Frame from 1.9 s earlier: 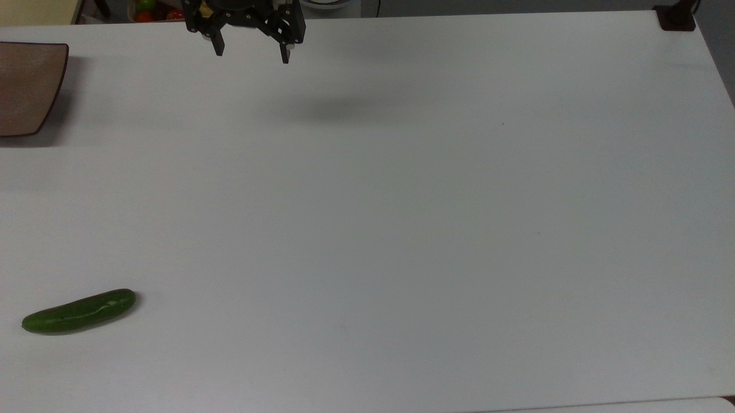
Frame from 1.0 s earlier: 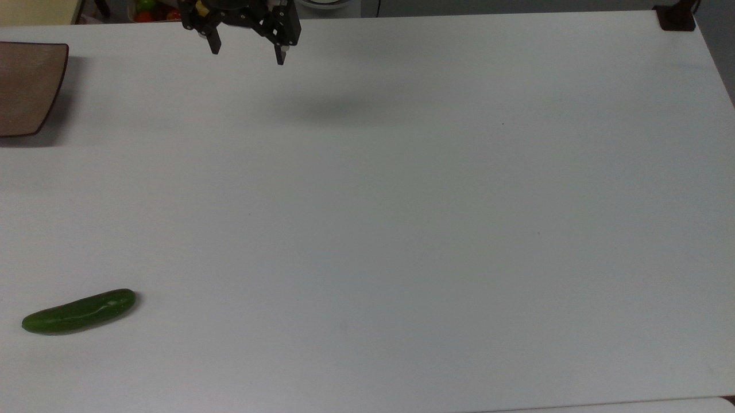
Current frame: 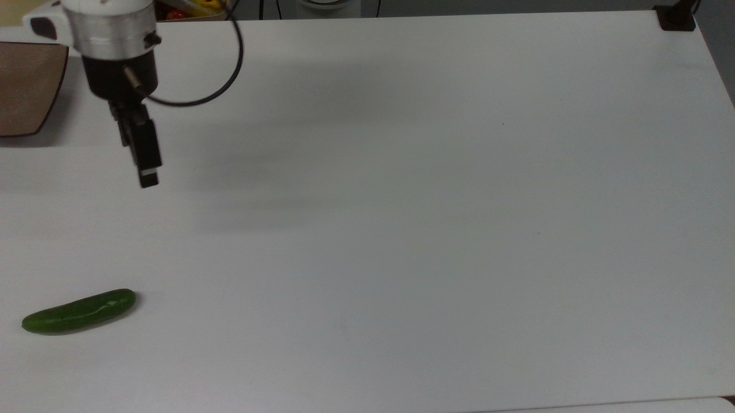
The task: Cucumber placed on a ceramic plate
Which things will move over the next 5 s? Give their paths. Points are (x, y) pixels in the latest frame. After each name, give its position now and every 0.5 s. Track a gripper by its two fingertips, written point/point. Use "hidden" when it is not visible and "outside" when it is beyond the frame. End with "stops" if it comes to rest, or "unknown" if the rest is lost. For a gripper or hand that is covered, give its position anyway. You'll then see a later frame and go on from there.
gripper: (132, 144)/(150, 181) (98, 205)/(95, 241) (100, 252)/(97, 287) (119, 270)/(119, 305) (117, 279)/(118, 315) (108, 285)/(109, 319) (105, 285)/(106, 319) (106, 286)/(107, 319) (106, 289)/(110, 319) (107, 294)/(112, 319) (108, 296)/(112, 319)

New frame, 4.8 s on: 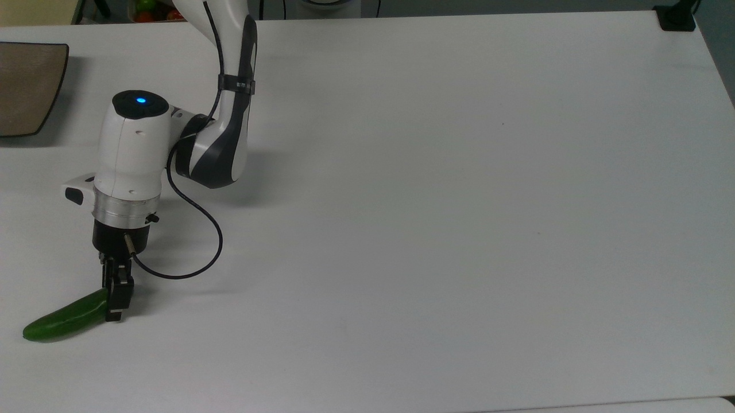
green cucumber: (77, 315) (77, 317) (76, 318) (52, 307) (24, 265) (20, 220) (8, 159) (0, 113) (1, 93) stops
gripper: (108, 295)/(112, 319) (108, 298)/(112, 318) (110, 301)/(113, 319) (89, 294)/(92, 312) (61, 245)/(65, 263) (55, 198)/(64, 216) (26, 127)/(41, 144) (9, 90)/(28, 103) (6, 72)/(28, 86) (1, 63)/(39, 87) (5, 35)/(42, 55)

